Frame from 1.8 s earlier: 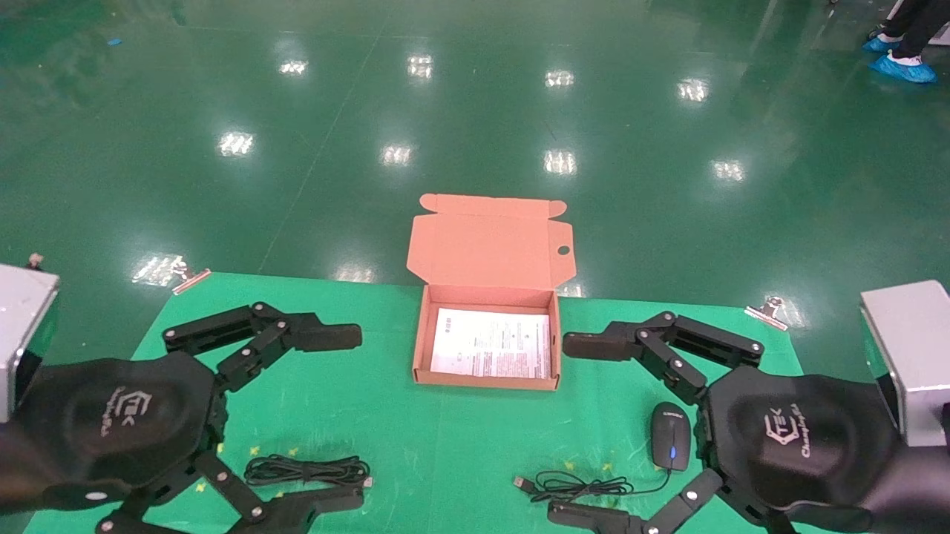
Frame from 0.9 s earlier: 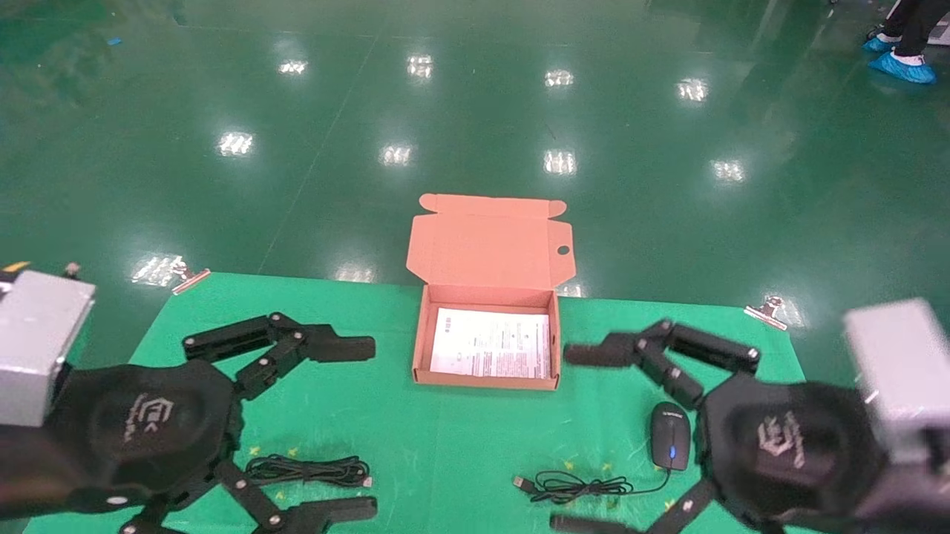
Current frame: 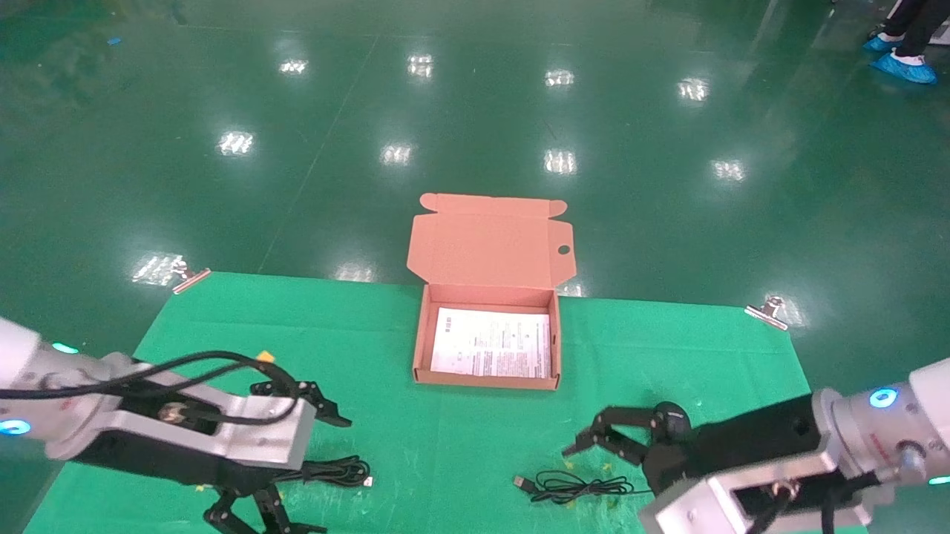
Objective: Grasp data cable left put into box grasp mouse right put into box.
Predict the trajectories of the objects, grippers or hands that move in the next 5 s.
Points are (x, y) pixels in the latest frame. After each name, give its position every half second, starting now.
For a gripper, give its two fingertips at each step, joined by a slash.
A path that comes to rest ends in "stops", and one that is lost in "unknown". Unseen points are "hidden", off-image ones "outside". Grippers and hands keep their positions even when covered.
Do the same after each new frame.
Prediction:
black coiled data cable: (307, 472) (307, 472) (307, 472) (307, 472) (307, 472) (307, 472) (307, 471) (308, 464) (284, 440) (303, 301) (338, 184)
black wired mouse: (669, 438) (669, 438) (669, 438) (669, 438) (669, 438) (669, 438) (669, 438) (669, 438) (680, 413) (640, 297) (528, 213)
robot's left gripper: (326, 529)/(348, 444) (302, 510)/(325, 441) (300, 514)/(315, 451) (295, 509)/(302, 450) (291, 502)/(294, 445) (292, 498)/(295, 448) (296, 489)/(297, 458) (296, 480)/(297, 468) (272, 455)/(273, 448) (280, 321)/(280, 313) (320, 203)/(319, 195)
robot's right gripper: outside/(580, 461) outside/(602, 470) (638, 526)/(604, 466) (619, 533)/(591, 474) (609, 515)/(586, 458) (607, 510)/(587, 459) (602, 501)/(589, 468) (597, 489)/(593, 478) (638, 425)/(637, 420) (633, 247)/(634, 243) (526, 126)/(527, 121)

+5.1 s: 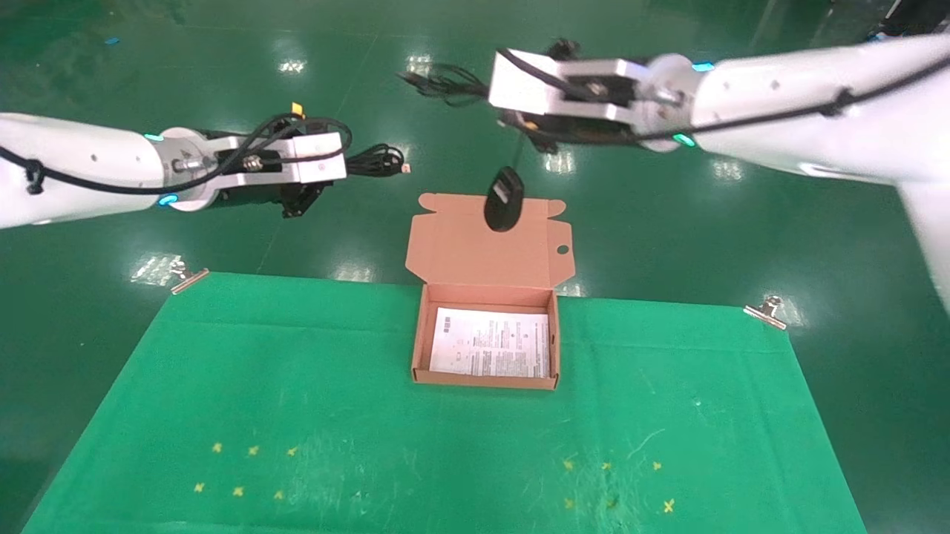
black coiled data cable: (346, 163) (340, 147) (307, 200) (301, 205) (295, 209) (291, 212) (304, 219) (389, 259) (443, 289) (467, 308) (478, 334)
black wired mouse: (503, 199) (499, 179) (484, 266) (474, 299) (463, 332) (458, 352) (464, 353) stops
robot's left gripper: (323, 189)/(322, 182) (321, 174)/(320, 167) (290, 216)/(289, 209) (273, 228)/(272, 221) (272, 228)/(271, 221) (272, 229)/(271, 221) (287, 237)/(286, 230) (374, 273)/(374, 266) (448, 307)/(449, 300) (476, 325)/(477, 319) (474, 329)/(476, 316)
robot's right gripper: (509, 112)/(510, 106) (477, 102)/(477, 96) (463, 185)/(463, 181) (442, 253)/(442, 248) (447, 290)/(448, 286) (486, 314)/(487, 310) (492, 316)/(494, 310) (546, 301)/(554, 282) (631, 289)/(652, 249) (666, 294)/(694, 245) (667, 295)/(696, 244)

